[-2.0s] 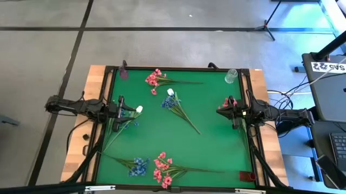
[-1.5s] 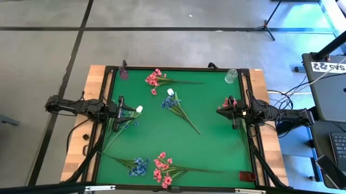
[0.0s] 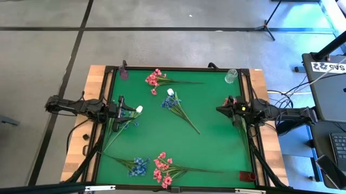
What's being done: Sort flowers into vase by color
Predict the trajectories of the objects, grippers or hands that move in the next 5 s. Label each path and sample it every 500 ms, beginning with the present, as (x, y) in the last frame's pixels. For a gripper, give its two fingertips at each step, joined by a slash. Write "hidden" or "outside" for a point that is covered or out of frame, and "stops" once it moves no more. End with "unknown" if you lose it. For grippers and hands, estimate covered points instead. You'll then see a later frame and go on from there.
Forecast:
blue flower bunch: (177, 111) (177, 111) (177, 111) (177, 111) (177, 111) (175, 114) (175, 114) (180, 115) (186, 115) (191, 116) (191, 116)
robot's right gripper: (216, 109)/(216, 109) (203, 108)/(203, 108) (178, 108)/(182, 104) (173, 107)/(179, 101) (183, 109)/(189, 102) (178, 111)/(183, 105) (179, 112)/(185, 106) (192, 113)/(195, 109) (194, 113)/(196, 111) (190, 108)/(192, 106) (189, 108)/(192, 104)

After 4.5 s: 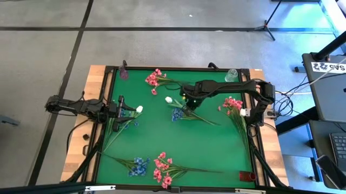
white tulip: (189, 111) (188, 111) (187, 112) (186, 111) (186, 109) (197, 107) (200, 107) (202, 101) (204, 91) (227, 56) (231, 53)
robot's right gripper: (190, 108)/(192, 106) (189, 108)/(192, 104) (186, 111)/(187, 108) (181, 110)/(182, 107) (181, 107)/(181, 106) (194, 103)/(195, 102) (191, 98)/(197, 94) (189, 97)/(192, 95) (196, 76)/(197, 76) (229, 37)/(229, 37) (237, 31)/(237, 31)

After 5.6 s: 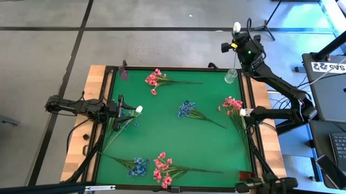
white tulip: (235, 48) (235, 54) stops
blue flower bunch: (197, 114) (197, 114) (197, 114) (197, 114) (197, 114) (197, 114) (197, 114) (197, 114) (193, 119) stops
pink flower bunch: (237, 121) (237, 121) (237, 121) (237, 121) (237, 121) (237, 121) (237, 121) (237, 122) (224, 127) (223, 129) (218, 129)
robot's left gripper: (136, 110)/(136, 117) (128, 96)/(126, 101) (106, 90)/(101, 97) (130, 85)/(127, 93) (144, 90)/(143, 97) (147, 90)/(147, 95) (148, 95)/(147, 101) (154, 101)/(154, 107) (155, 100)/(155, 106) (155, 101)/(155, 106) (155, 103)/(155, 109)
robot's right gripper: (236, 31)/(236, 31) (237, 39)/(238, 39) (235, 49)/(239, 49) (235, 50)/(245, 50) (234, 60)/(243, 58) (228, 97)/(236, 94) (236, 114)/(239, 111) (241, 119)/(242, 119) (221, 126)/(221, 126) (243, 120)/(243, 120) (242, 121)/(242, 121)

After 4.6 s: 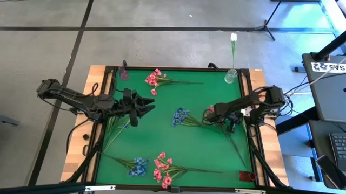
white tulip: (247, 133) (247, 133) (247, 133) (245, 133) (239, 133) (240, 133) (239, 130) (237, 113) (238, 79) (243, 63) (243, 59)
pink flower bunch: (224, 129) (217, 128) (217, 128) (215, 128) (209, 128) stops
robot's left gripper: (155, 101)/(155, 106) (154, 104)/(155, 110) (155, 103)/(155, 109) (155, 103)/(155, 109) (154, 105)/(155, 111) (154, 107)/(154, 114) (154, 111)/(153, 117) (153, 113)/(152, 120) (156, 99)/(155, 105) (155, 85)/(156, 90) (155, 86)/(156, 91)
robot's right gripper: (243, 119)/(243, 119) (237, 121)/(237, 121) (243, 116)/(243, 116) (246, 118)/(246, 118) (228, 117)/(228, 117) (234, 125)/(237, 121) (234, 126)/(237, 122) (221, 115)/(222, 115) (228, 68)/(228, 68) (251, 53)/(251, 53) (250, 47)/(250, 47)

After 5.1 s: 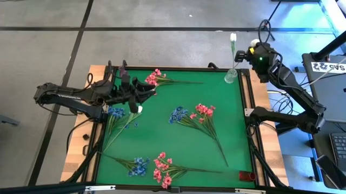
white tulip: (243, 58) (243, 59) (243, 62) (244, 63) (246, 65) stops
white tulip: (124, 127) (124, 127) (124, 127) (124, 127) (124, 127) (124, 127) (124, 127) (125, 127) (134, 121) (167, 95) (173, 100)
robot's left gripper: (156, 86)/(156, 92) (155, 86)/(156, 91) (155, 85)/(156, 90) (150, 86)/(153, 92) (135, 98)/(138, 103) (129, 116)/(133, 120) (134, 112)/(139, 116) (136, 113)/(139, 116) (146, 109)/(147, 109) (170, 78)/(170, 79) (178, 90)/(178, 90)
robot's right gripper: (250, 47)/(250, 47) (251, 48)/(251, 48) (251, 53)/(251, 53) (248, 54)/(253, 55) (244, 63)/(253, 65) (234, 71)/(239, 71) (218, 81)/(222, 81) (207, 92)/(211, 91) (203, 89)/(206, 87) (179, 97)/(181, 91) (173, 95)/(175, 89)

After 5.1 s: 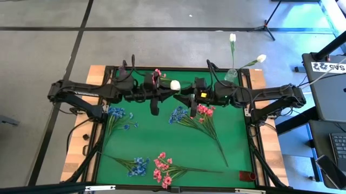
white tulip: (175, 101) (192, 88) (244, 58) (242, 52) (240, 48) (239, 51) (237, 56) (234, 63) (233, 66) stops
robot's left gripper: (178, 90)/(178, 91) (162, 88)/(162, 95) (150, 89)/(151, 96) (152, 86)/(153, 92) (151, 80)/(153, 85) (151, 80)/(153, 85) (151, 80)/(153, 86) (146, 81)/(149, 86) (141, 95)/(143, 99) (145, 98)/(147, 103) (146, 103)/(149, 107)
robot's right gripper: (173, 95)/(175, 91) (192, 78)/(192, 78) (244, 48)/(244, 48) (250, 32)/(250, 32) (243, 38)/(243, 38) (242, 39)/(243, 39) (240, 45)/(240, 45) (235, 58)/(240, 57) (234, 65)/(243, 62) (228, 73)/(235, 69) (224, 79)/(232, 74)

